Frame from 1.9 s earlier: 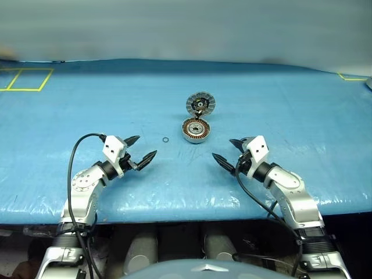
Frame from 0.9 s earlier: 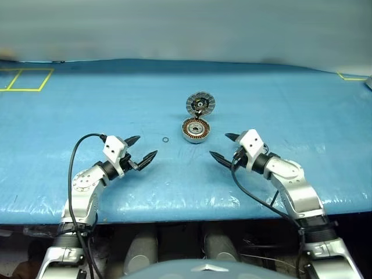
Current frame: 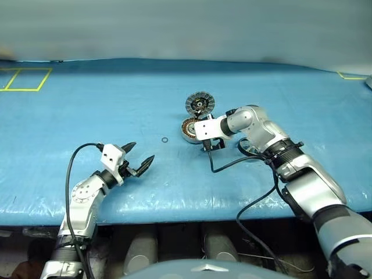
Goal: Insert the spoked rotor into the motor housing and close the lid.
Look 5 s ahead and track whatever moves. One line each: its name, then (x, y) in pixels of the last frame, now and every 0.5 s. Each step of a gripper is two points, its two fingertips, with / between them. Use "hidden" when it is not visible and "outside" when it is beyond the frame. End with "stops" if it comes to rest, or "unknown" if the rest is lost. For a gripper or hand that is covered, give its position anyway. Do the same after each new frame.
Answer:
round motor housing with copper coils: (196, 130) (196, 130) (193, 133) (179, 149) (175, 156) (173, 160) stops
round metal motor lid: (201, 104) (201, 104) (199, 106) (186, 121) (180, 128) (176, 131) stops
small dark ring washer: (166, 139) (166, 139) (163, 140) (161, 140) hidden hidden hidden hidden hidden (143, 143) (156, 150)
left gripper: (136, 142)/(155, 155) (135, 143)/(154, 156) (135, 143)/(153, 155) (133, 142)/(153, 155) (134, 141)/(152, 154) (135, 138)/(152, 152) (142, 134)/(156, 148) (152, 133)/(161, 145) (162, 133)/(164, 141) (145, 140)/(149, 143) (155, 146)/(158, 153)
right gripper: (203, 124)/(199, 141) (199, 126)/(196, 141) (197, 131)/(195, 141) (184, 149)/(183, 158) (190, 150)/(185, 162) (202, 146)/(192, 163) (212, 151)/(198, 170) (214, 155)/(200, 172) (216, 158)/(201, 174) (214, 156)/(200, 172) (207, 159)/(195, 177)

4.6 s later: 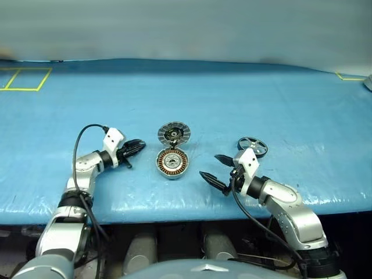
round metal motor lid: (175, 133) (175, 133) (175, 133) (175, 133) (175, 133) (175, 133) (175, 133) (175, 133) (174, 133) (172, 132) (163, 128)
small dark ring washer: (143, 143) (159, 151) (170, 156) (172, 159) (173, 160) (173, 160) (173, 160) (173, 160) (173, 160) (171, 159) (169, 154)
left gripper: (141, 141)/(146, 144) (159, 148)/(161, 155) (171, 152)/(173, 160) (174, 155)/(174, 164) (173, 155)/(174, 163) (175, 154)/(175, 159) (176, 153)/(176, 156) (176, 155)/(175, 158) (174, 157)/(174, 160) (173, 157)/(172, 160) (171, 152)/(170, 155)
right gripper: (214, 156)/(199, 171) (206, 160)/(194, 178) stops

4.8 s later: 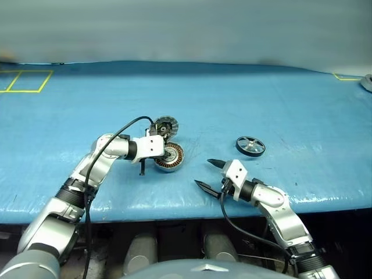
left gripper: (170, 153)/(169, 156) (172, 151)/(171, 153) (172, 150)/(171, 153) (174, 154)/(173, 157) (174, 150)/(172, 154) (174, 146)/(171, 150) (167, 153)/(165, 156) (157, 158)/(158, 161) (153, 161)/(154, 163) stops
right gripper: (207, 160)/(194, 180) (205, 160)/(192, 181) (205, 160)/(192, 181) (205, 160)/(192, 181) (205, 160)/(192, 180) (205, 159)/(192, 179) (198, 153)/(188, 169) (180, 147)/(176, 153) (170, 145)/(169, 147) (167, 147)/(166, 149) (166, 149)/(166, 151)

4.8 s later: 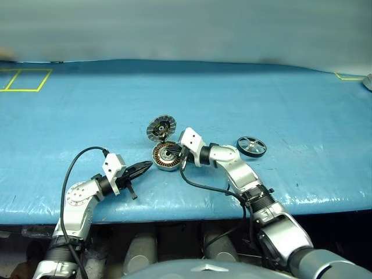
right gripper: (166, 148)/(166, 150) (166, 151)/(166, 153) (173, 150)/(171, 153) (206, 135)/(201, 143) (211, 131)/(204, 140) (208, 137)/(207, 140) (253, 136)/(252, 143) (259, 143)/(256, 150) (260, 148)/(257, 157) (259, 149)/(254, 159) (256, 149)/(249, 160)

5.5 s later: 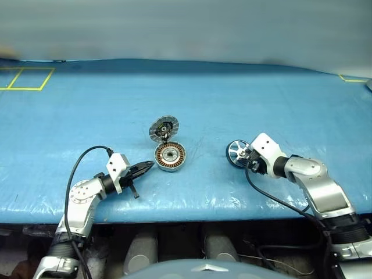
spoked rotor: (239, 154) (215, 148) (188, 143) (177, 149) (171, 149) (169, 153) stops
left gripper: (153, 161)/(155, 163) (155, 162)/(156, 163) (156, 162)/(157, 164) (154, 163)/(156, 164) (154, 163)/(155, 164) (153, 164)/(155, 166) (152, 164)/(153, 166) (148, 161)/(150, 162) (139, 141)/(141, 143) (141, 121)/(143, 123) (164, 115)/(165, 117)
right gripper: (246, 150)/(239, 160) (221, 144)/(215, 155) (193, 139)/(188, 151) (182, 144)/(177, 156) (177, 144)/(173, 158) (176, 142)/(172, 164) (172, 145)/(169, 158) (170, 145)/(168, 150) (177, 141)/(175, 144) (196, 152)/(194, 155) (199, 153)/(197, 156)

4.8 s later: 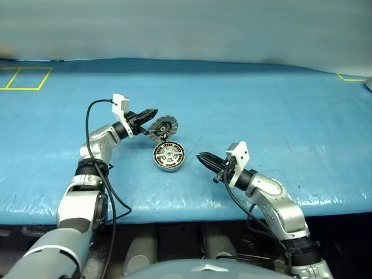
round metal motor lid: (163, 128) (167, 138) (170, 151) (170, 153) (170, 153) (170, 153) (170, 153) (170, 153) (168, 153) stops
left gripper: (156, 109)/(158, 110) (175, 125)/(176, 127) (177, 141)/(178, 144) (166, 142)/(168, 144) (154, 146)/(156, 148) (147, 156)/(148, 158) (147, 158)/(149, 160) (148, 160)/(150, 161) (150, 161)/(152, 162) (150, 160)/(152, 162) (150, 156)/(151, 158)
right gripper: (198, 153)/(196, 156) (200, 154)/(198, 157) (201, 155)/(199, 157) (197, 154)/(196, 156) (190, 146)/(186, 152) (181, 143)/(171, 160) (175, 142)/(165, 159) (171, 142)/(162, 158) (170, 141)/(159, 156) stops

